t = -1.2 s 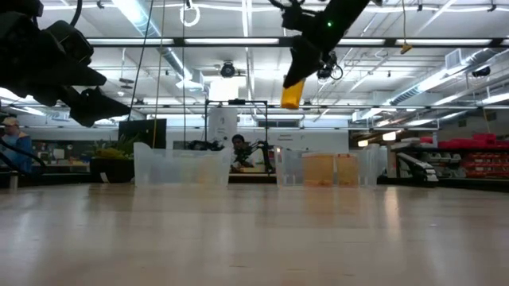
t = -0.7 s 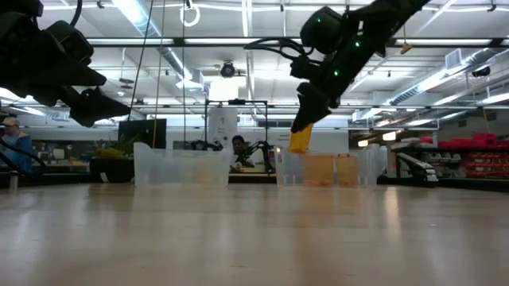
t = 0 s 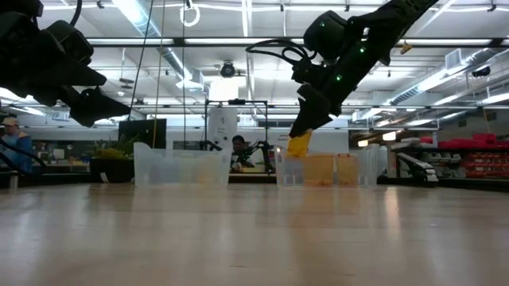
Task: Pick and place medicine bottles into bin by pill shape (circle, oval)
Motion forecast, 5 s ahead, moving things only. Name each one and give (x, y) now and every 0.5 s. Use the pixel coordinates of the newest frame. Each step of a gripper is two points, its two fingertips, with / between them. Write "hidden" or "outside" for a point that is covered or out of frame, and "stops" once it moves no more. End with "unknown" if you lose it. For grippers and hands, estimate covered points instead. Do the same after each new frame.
orange pill bottle: (299, 143) (291, 169) stops
robot's left gripper: (129, 112)/(104, 84) (129, 112)/(104, 83) (129, 110)/(103, 86) (130, 110)/(103, 87) (130, 110)/(103, 86) (130, 110)/(103, 86) (130, 108)/(102, 88) (130, 109)/(102, 88) (135, 103)/(115, 80) (146, 107)/(141, 87) (147, 108)/(141, 95)
robot's right gripper: (290, 136)/(297, 136) (281, 162)/(289, 158) (278, 159)/(286, 156) (278, 160)/(288, 156) (282, 121)/(291, 123) (304, 64)/(307, 74) (350, 36)/(341, 53) (385, 44)/(369, 60) (391, 63)/(376, 77) (390, 54)/(375, 71) (389, 55)/(375, 73)

